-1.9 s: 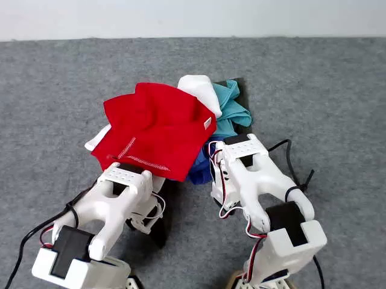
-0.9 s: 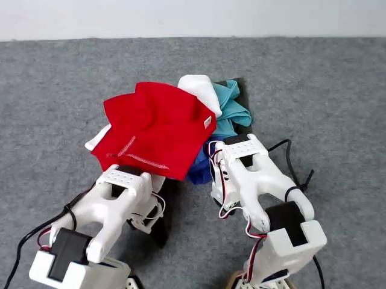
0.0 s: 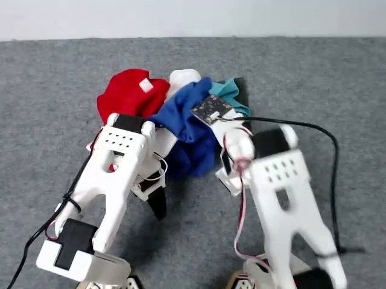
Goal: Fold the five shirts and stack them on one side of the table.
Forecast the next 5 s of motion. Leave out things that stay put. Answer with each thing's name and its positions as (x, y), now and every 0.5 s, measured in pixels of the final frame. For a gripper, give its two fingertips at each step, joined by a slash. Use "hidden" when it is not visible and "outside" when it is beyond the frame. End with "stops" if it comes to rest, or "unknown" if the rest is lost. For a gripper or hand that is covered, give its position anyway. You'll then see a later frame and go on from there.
blue shirt with bear print: (188, 131) (204, 150) (206, 170) stops
red shirt: (130, 110) (129, 115) (130, 120) (107, 131) (30, 166) (3, 174) (6, 168) stops
white shirt: (164, 102) (166, 102) (170, 102) hidden (21, 157) (12, 135) (9, 117) (11, 114) stops
teal shirt: (204, 120) (204, 120) (202, 120) (174, 119) (62, 114) (36, 122) (48, 129) stops
dark olive shirt: (226, 116) (226, 116) (226, 116) (204, 116) (96, 117) (58, 123) (62, 127) stops
left gripper: (161, 220)/(118, 202) (174, 164)/(134, 154) (184, 130)/(152, 128) (148, 140)/(139, 139) (49, 151)/(42, 152) (36, 133)/(10, 144) (100, 111)/(55, 132) (132, 114)/(85, 135) (135, 125)/(90, 144) (137, 135)/(95, 152) (138, 137)/(96, 154)
right gripper: (234, 166)/(240, 163) (275, 165)/(282, 163) (287, 173)/(294, 171) (286, 180)/(293, 178) (286, 180)/(293, 179) (286, 181)/(293, 179) (283, 184)/(292, 182) (257, 174)/(269, 169) (216, 153)/(233, 145) (184, 135)/(204, 125) (186, 132)/(206, 122)

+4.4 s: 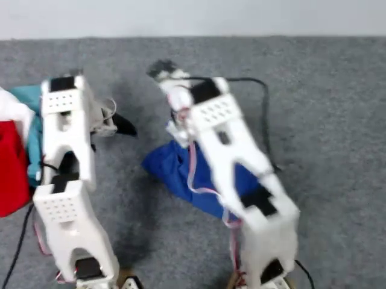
blue shirt with bear print: (206, 170) (206, 170) (206, 170) (206, 170) (206, 170) (206, 169) (210, 158) (242, 130) (292, 120) (291, 115) (290, 109)
left gripper: (137, 135)/(95, 152) (138, 137)/(95, 153) (138, 139)/(96, 155) (139, 140)/(96, 156) (139, 140)/(96, 156) (139, 141)/(97, 157) (150, 150)/(107, 162) (197, 182)/(154, 178) (218, 206)/(181, 186) (212, 168)/(187, 156) (207, 131)/(194, 126)
right gripper: (184, 135)/(204, 125) (186, 132)/(206, 122) (188, 129)/(208, 120) (189, 130)/(206, 121) (188, 134)/(198, 128) (186, 131)/(192, 128) (194, 101)/(200, 98) (257, 58)/(264, 56) (347, 52)/(354, 52) (357, 56)/(364, 56) (367, 61)/(374, 61)

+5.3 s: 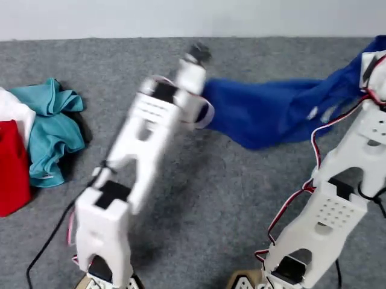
blue shirt with bear print: (289, 105) (269, 120) (249, 134) (241, 140) (241, 139) (222, 120) (212, 95) (216, 73) (220, 51) (219, 48) (218, 119)
left gripper: (204, 108)/(198, 108) (201, 121)/(186, 120) (199, 133)/(174, 132) (223, 185)/(192, 164) (221, 159)/(208, 151) (185, 113)/(179, 112) (158, 77)/(152, 78) (151, 55)/(145, 56) (145, 33)/(139, 35) (148, 52)/(142, 54) (141, 125)/(136, 126)
right gripper: (373, 63)/(380, 63) (348, 87)/(355, 88) (323, 111)/(330, 112) (312, 122)/(318, 123) (311, 125)/(317, 126) (308, 113)/(315, 114) (308, 89)/(315, 90) (311, 66)/(318, 66) (314, 42)/(321, 42) (312, 50)/(319, 50) (301, 114)/(308, 114)

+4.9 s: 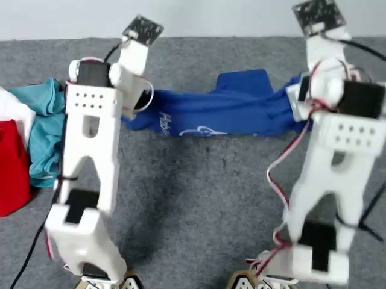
blue shirt with bear print: (220, 108) (208, 160) (208, 159) (204, 151) (204, 144) (204, 140) (204, 141) (205, 142) (206, 144) stops
left gripper: (147, 105)/(141, 107) (121, 206)/(115, 206) (126, 192)/(120, 192) (131, 152)/(125, 152) (126, 133)/(120, 133) (125, 123)/(119, 123) (131, 127)/(124, 127) (136, 128)/(129, 128) (137, 136)/(130, 135) (131, 165)/(123, 160) (133, 152)/(126, 149)
right gripper: (305, 93)/(312, 93) (286, 199)/(293, 197) (283, 182)/(290, 180) (269, 131)/(276, 130) (269, 112)/(276, 111) (269, 108)/(276, 108) (260, 122)/(269, 121) (247, 125)/(258, 123) (254, 123)/(262, 122) (264, 117)/(272, 116) (260, 113)/(267, 112)

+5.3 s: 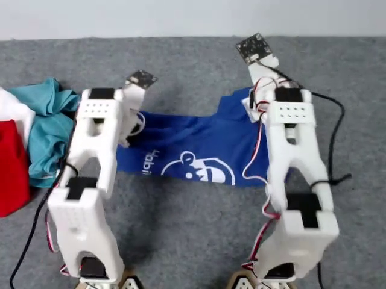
blue shirt with bear print: (206, 144) (205, 142) (204, 140) (203, 139) (201, 140) (202, 141) (201, 145) (192, 148) (183, 151) (176, 154) (177, 154)
left gripper: (134, 143)/(127, 143) (138, 131)/(120, 133) (142, 119)/(113, 124) (136, 143)/(103, 140) (128, 161)/(102, 155) (125, 151)/(113, 151) (120, 152)/(113, 152) (114, 158)/(107, 158) (107, 164)/(100, 163) (101, 169)/(95, 168) (101, 169)/(95, 168)
right gripper: (257, 111)/(264, 110) (261, 106)/(273, 105) (265, 100)/(282, 99) (267, 132)/(288, 131) (265, 169)/(289, 169) (269, 175)/(289, 176) (273, 181)/(284, 182) (263, 187)/(272, 188) (252, 194)/(261, 194) (245, 198)/(253, 198) (251, 195)/(258, 196)

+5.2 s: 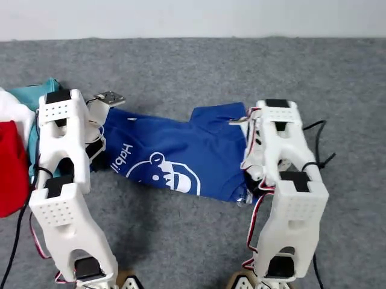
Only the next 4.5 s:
blue shirt with bear print: (177, 154) (189, 163) (201, 170) (200, 171) (200, 171) (200, 171) (200, 171) (201, 170) (203, 167) (203, 166)
left gripper: (101, 169)/(95, 168) (109, 185)/(102, 184) (110, 196)/(103, 193) (108, 205)/(92, 194) (83, 187)/(64, 186) (88, 179)/(70, 179) (112, 176)/(97, 174) (133, 177)/(120, 171) (141, 182)/(121, 173) (141, 182)/(121, 173)
right gripper: (253, 194)/(261, 195) (270, 203)/(277, 204) (294, 207)/(303, 210) (296, 204)/(310, 209) (285, 189)/(305, 194) (273, 169)/(294, 172) (262, 145)/(280, 145) (252, 123)/(266, 122) (251, 116)/(259, 114) (250, 112)/(258, 111)

